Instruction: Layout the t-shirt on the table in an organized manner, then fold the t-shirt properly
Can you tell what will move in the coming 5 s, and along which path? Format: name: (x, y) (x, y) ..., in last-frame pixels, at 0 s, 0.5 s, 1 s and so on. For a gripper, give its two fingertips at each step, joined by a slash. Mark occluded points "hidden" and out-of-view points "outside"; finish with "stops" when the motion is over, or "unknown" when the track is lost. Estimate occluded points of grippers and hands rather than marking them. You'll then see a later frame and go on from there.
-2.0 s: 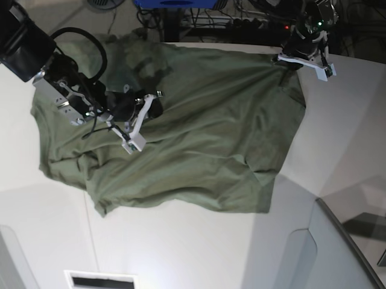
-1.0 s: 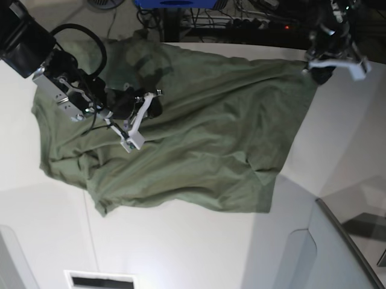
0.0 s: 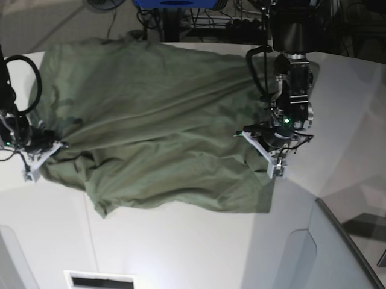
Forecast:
green t-shirt: (169, 125) (147, 128) (145, 128) (143, 128) stops
robot's left gripper: (263, 154)/(263, 154) (272, 149)/(272, 149) (291, 124)/(290, 124) (262, 142)/(262, 142) (256, 124)/(256, 124) (260, 129)/(259, 129) (310, 120)/(307, 120) (334, 99)/(316, 102) (320, 90)/(302, 90) (317, 85)/(299, 85) (310, 84)/(292, 85)
robot's right gripper: (57, 147)/(57, 146) (30, 145)/(30, 145) (31, 146)/(31, 145) (35, 147)/(34, 147) (34, 146)/(34, 146) (36, 154)/(36, 154) (8, 130)/outside (19, 95)/(7, 85) (24, 84)/(12, 75) (29, 83)/(18, 75) (30, 77)/(30, 77)

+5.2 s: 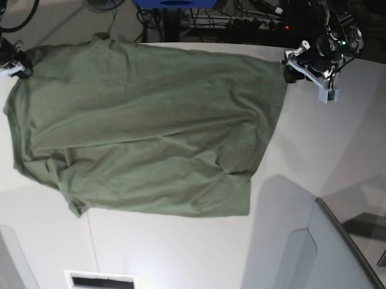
green t-shirt: (142, 127) (142, 127) (141, 127) (136, 134) (126, 163) (116, 262) (131, 240) (150, 188) stops
robot's left gripper: (305, 77)/(288, 79) (301, 69)/(276, 73) (277, 74)/(271, 75) (288, 89)/(287, 89) (251, 168)/(250, 168) outside (292, 196)/(291, 196) (293, 148)/(292, 148) (303, 150)/(282, 144) (298, 182)/(293, 181) (281, 158)/(280, 158)
robot's right gripper: (30, 77)/(30, 77) (31, 77)/(30, 77) (31, 77)/(30, 77) (18, 93)/(17, 93) (13, 173)/(13, 173) outside (26, 179)/(25, 179) (31, 148)/(30, 148) (26, 148)/(13, 144) (23, 167)/(22, 167) (39, 151)/(38, 150)

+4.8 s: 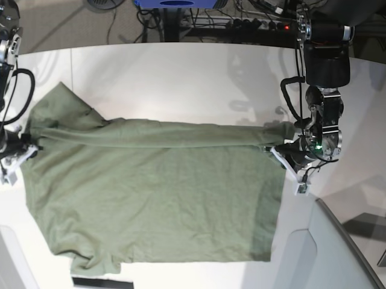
robot's left gripper: (283, 164)/(283, 164) (285, 171)/(285, 171) (308, 134)/(308, 134) (343, 114)/(343, 114) (341, 116)/(341, 116) (341, 116)/(341, 116) (341, 117)/(341, 117) (338, 109)/(338, 109) (339, 110)/(338, 110) (342, 110)/(342, 110) (343, 110)/(343, 110)
robot's right gripper: (38, 156)/(37, 156) (32, 161)/(31, 161) (60, 121)/(56, 122) (67, 95)/(42, 93) (80, 96)/(57, 93) (61, 109)/(60, 109) (47, 159)/(46, 159) (64, 167)/(45, 165) (82, 142)/(61, 139) (86, 144)/(65, 141) (76, 146)/(75, 146)

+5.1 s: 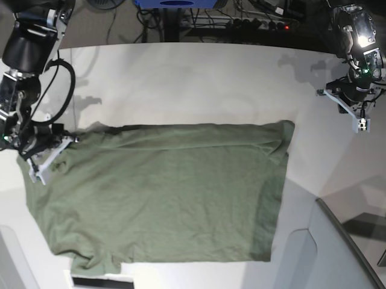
green t-shirt: (153, 194) (148, 182) (147, 175) (147, 175) (147, 175) (147, 175) (147, 175) (150, 172) (155, 165) (157, 163) (157, 163)
robot's left gripper: (343, 110)/(342, 110) (342, 112)/(341, 112) (338, 120)/(338, 120) (329, 128)/(329, 128) (316, 110)/(293, 120) (302, 122)/(284, 130) (280, 130)/(275, 132) (285, 127)/(284, 128) (287, 100)/(286, 100) (301, 97)/(282, 100) (303, 147)/(280, 151)
robot's right gripper: (72, 146)/(72, 146) (56, 97)/(55, 97) (80, 66)/(78, 66) (48, 108)/(38, 106) (48, 106)/(41, 105) (45, 107)/(38, 106) (45, 106)/(38, 106) (44, 111)/(37, 110) (53, 116)/(47, 114) (55, 112)/(49, 110) (46, 142)/(40, 141)

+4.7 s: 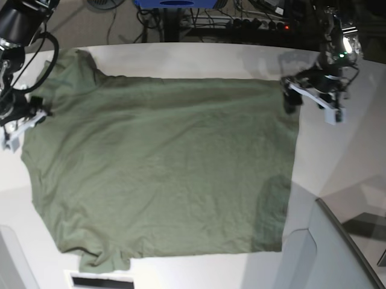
robot's left gripper: (320, 108)/(291, 113) (272, 150)/(272, 150) (262, 167)/(262, 167) (263, 157)/(263, 157) (274, 128)/(274, 128) (277, 117)/(276, 117) (290, 126)/(290, 126) (331, 102)/(317, 107) (331, 102)/(317, 107) (317, 91)/(304, 94) (315, 85)/(293, 94)
robot's right gripper: (46, 124)/(40, 122) (54, 137)/(48, 136) (50, 150)/(45, 148) (43, 157)/(37, 156) (45, 127)/(39, 126) (46, 114)/(41, 113) (38, 128)/(29, 127) (51, 86)/(29, 82) (60, 84)/(39, 78) (52, 79)/(52, 79) (53, 77)/(53, 77)

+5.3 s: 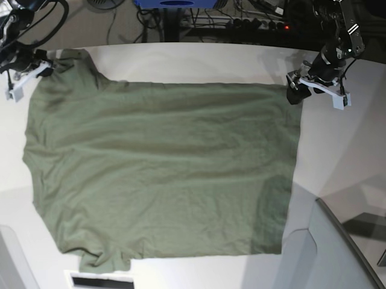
green t-shirt: (159, 166) (157, 164) (158, 160) (158, 169) (159, 178) (160, 184) (160, 185) stops
robot's left gripper: (311, 87)/(289, 97) (286, 92)/(284, 92) (287, 93)/(286, 93) (290, 112)/(289, 113) (288, 130)/(287, 130) (283, 145)/(282, 146) (278, 150)/(277, 150) (279, 153)/(278, 153) (291, 153)/(272, 162) (330, 146)/(303, 158) (322, 109)/(322, 109)
robot's right gripper: (52, 77)/(52, 77) (48, 77)/(47, 77) (34, 82)/(34, 82) (41, 115)/(41, 115) (33, 148)/(33, 148) (49, 167)/(49, 167) (50, 176)/(50, 176) (47, 176)/(47, 176) (44, 188)/(29, 178) (90, 149)/(71, 153) (106, 128)/(91, 133)

